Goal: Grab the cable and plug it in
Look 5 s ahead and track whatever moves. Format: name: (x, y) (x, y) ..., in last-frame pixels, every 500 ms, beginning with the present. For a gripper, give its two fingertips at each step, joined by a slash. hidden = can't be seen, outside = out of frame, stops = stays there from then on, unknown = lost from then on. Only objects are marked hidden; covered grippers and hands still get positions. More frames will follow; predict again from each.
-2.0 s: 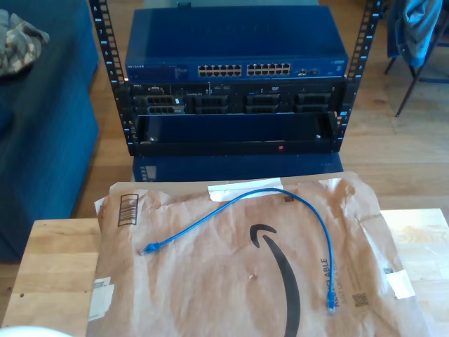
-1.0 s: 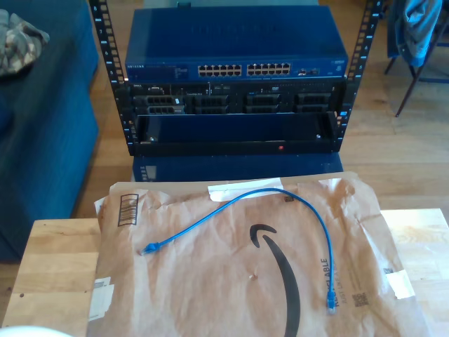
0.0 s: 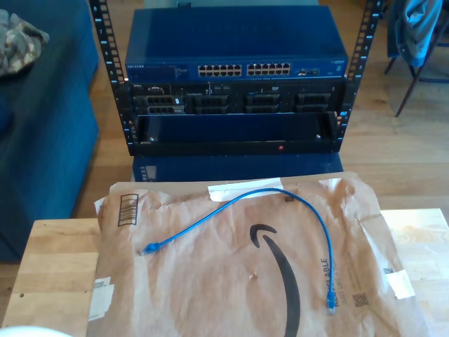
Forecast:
blue ethernet cable: (267, 190) (267, 190) (267, 190) (267, 190) (267, 190) (267, 190) (267, 190) (267, 190) (267, 190) (267, 190) (283, 194)
robot's left gripper: outside outside outside outside outside outside outside (0, 323)/(16, 281) (39, 300)/(57, 262) (67, 288)/(84, 252) (67, 288)/(83, 252)
robot's right gripper: outside outside outside outside outside outside (368, 177)/(385, 214) (225, 193)/(242, 227) (183, 222)/(201, 253) (176, 228)/(189, 252) (177, 227)/(179, 230)

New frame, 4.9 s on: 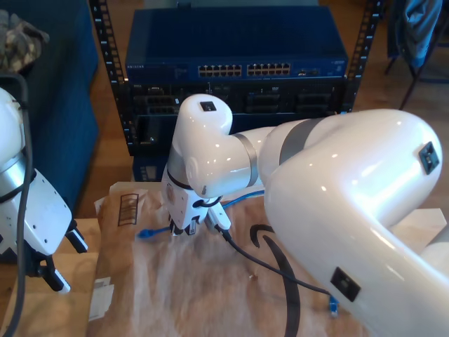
blue ethernet cable: (270, 192) (337, 205) (382, 220) (406, 206) (409, 174) (408, 163) (408, 165) (404, 174) (390, 182) (374, 174) (364, 164)
robot's left gripper: (67, 288)/(83, 252) (102, 254)/(116, 219) (164, 198)/(176, 161) (197, 182)/(209, 144) (236, 133)/(249, 90) (262, 65)/(271, 18) (260, 58)/(268, 15) (262, 39)/outside (261, 41)/outside (262, 41)/outside (263, 42)/(270, 4)
robot's right gripper: (177, 229)/(179, 232) (237, 206)/(238, 210) (291, 204)/(291, 208) (334, 166)/(334, 170) (350, 75)/(349, 79) (354, 39)/(353, 44) (357, 30)/(356, 35) (346, 72)/(345, 76) (333, 81)/(332, 85) (305, 77)/(305, 81) (304, 64)/(304, 68)

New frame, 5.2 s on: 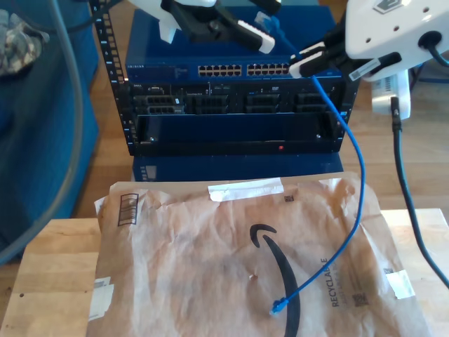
blue ethernet cable: (361, 161) (361, 161) (362, 161) (362, 161) (362, 161) (358, 161) (337, 159) (333, 180) (345, 166) (350, 164) (350, 159)
robot's left gripper: (264, 40)/(270, 7) (266, 38)/(270, 15) (256, 34)/(259, 14) (258, 35)/(261, 16) (259, 31)/(261, 19) (259, 27)/(260, 21) (259, 28)/(259, 23) (247, 41)/(248, 39) (224, 20)/(226, 21) (220, 17)/(223, 19) outside
robot's right gripper: (297, 64)/(296, 68) (297, 64)/(297, 68) (298, 64)/(298, 68) (298, 65)/(297, 69) (298, 65)/(297, 70) (297, 65)/(297, 69) (307, 38)/(302, 75) outside/(316, 55) outside/(274, 54) outside/(271, 43) outside/(264, 16)

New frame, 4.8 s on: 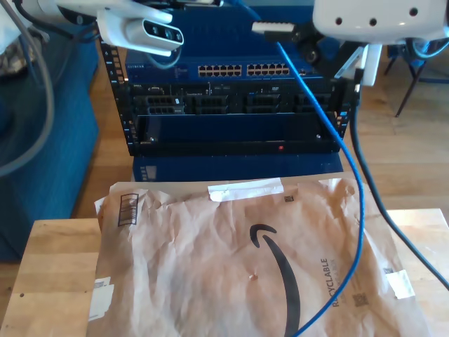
blue ethernet cable: (351, 160) (349, 158) (354, 152) (359, 146) (357, 144) (354, 141) (373, 150) (401, 176) (415, 192) (418, 197) (418, 205)
robot's left gripper: outside/(214, 2) outside outside outside outside outside outside (68, 146)/(74, 136) outside outside outside
robot's right gripper: outside/(261, 24) outside/(243, 33) outside/(236, 19) outside/(233, 9) outside/(222, 12) outside (244, 13)/(242, 22) (307, 55)/(305, 62) (333, 72)/(332, 78) (333, 94)/(332, 100) (333, 101)/(332, 107)

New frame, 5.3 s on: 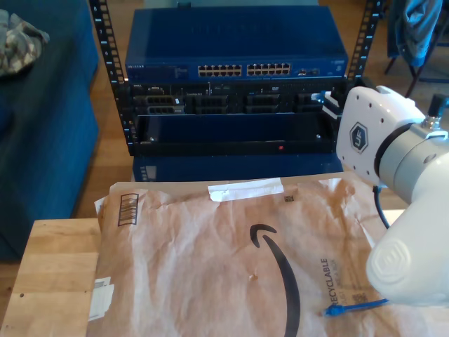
blue ethernet cable: (418, 209) (414, 217) (405, 228) (388, 246) (379, 251) (376, 245) (378, 224) (369, 209) (370, 196) (368, 185) (367, 177)
robot's right gripper: (333, 101)/(332, 107) (322, 114)/(322, 119) (316, 129)/(316, 134) (294, 148)/(294, 153) (274, 167)/(275, 172) (272, 177)/(273, 181) (270, 147)/(271, 152) (253, 147)/(254, 151) (274, 117)/(274, 121) (267, 92)/(266, 96) (289, 102)/(288, 106)

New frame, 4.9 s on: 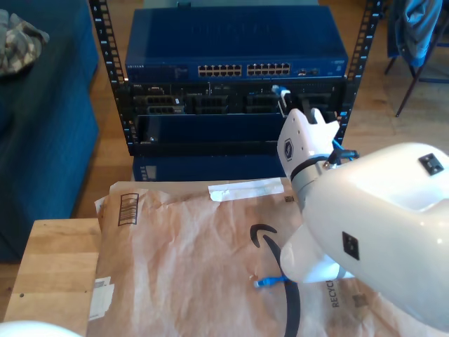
blue ethernet cable: (366, 177) (368, 177) (366, 172) (362, 165) (359, 160) (358, 161) (355, 161) (353, 161) stops
robot's right gripper: (287, 97)/(286, 101) (292, 104)/(291, 108) (301, 94)/(300, 98) (299, 83)/(299, 86) (294, 81)/(293, 84) (295, 81)/(294, 85) (292, 80)/(291, 83) (291, 82)/(290, 85) (289, 78)/(288, 81) stops

